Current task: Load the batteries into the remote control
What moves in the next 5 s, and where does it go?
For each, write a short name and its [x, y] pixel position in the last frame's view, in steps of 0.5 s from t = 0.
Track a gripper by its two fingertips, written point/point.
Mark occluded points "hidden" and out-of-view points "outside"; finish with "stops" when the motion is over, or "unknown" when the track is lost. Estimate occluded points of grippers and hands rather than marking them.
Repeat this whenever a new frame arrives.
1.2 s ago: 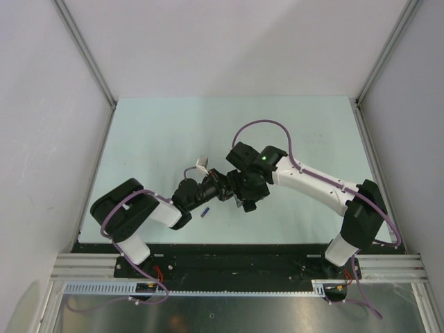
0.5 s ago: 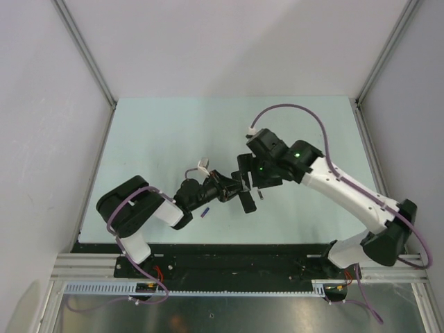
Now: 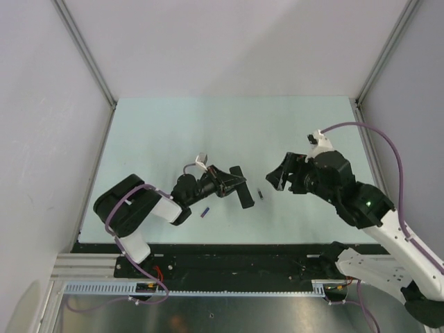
black remote control: [241, 187] [241, 187] [242, 185] [241, 184] [241, 184] [241, 184] [241, 185] [241, 187] [241, 190] [236, 184] [216, 164]
robot's left gripper: [245, 180]/[245, 178] [246, 180]/[246, 178] [248, 177]/[248, 176] [247, 176]/[247, 175] [247, 175]/[247, 174] [247, 175]/[247, 174] [246, 177]/[246, 175] [246, 178]/[246, 177] [244, 185]/[244, 184] [243, 180]/[243, 180] [209, 157]/[211, 156]
robot's right gripper: [268, 175]/[287, 177] [248, 188]/[261, 190] [240, 196]/[248, 197] [239, 201]/[244, 202] [239, 201]/[241, 201] [238, 201]/[240, 202] [239, 203]/[240, 204] [240, 204]/[242, 204] [242, 207]/[244, 207] [250, 200]/[259, 201] [272, 195]/[290, 197]

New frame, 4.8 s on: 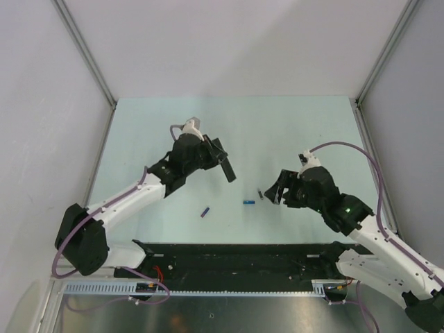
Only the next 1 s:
black remote control: [224, 160] [199, 171] [209, 176]
robot's left gripper: [224, 156]/[226, 155] [196, 166]/[199, 166] [206, 171]/[210, 172]
robot's right gripper: [266, 193]/[282, 195] [278, 192]/[299, 194] [282, 193]/[304, 195]

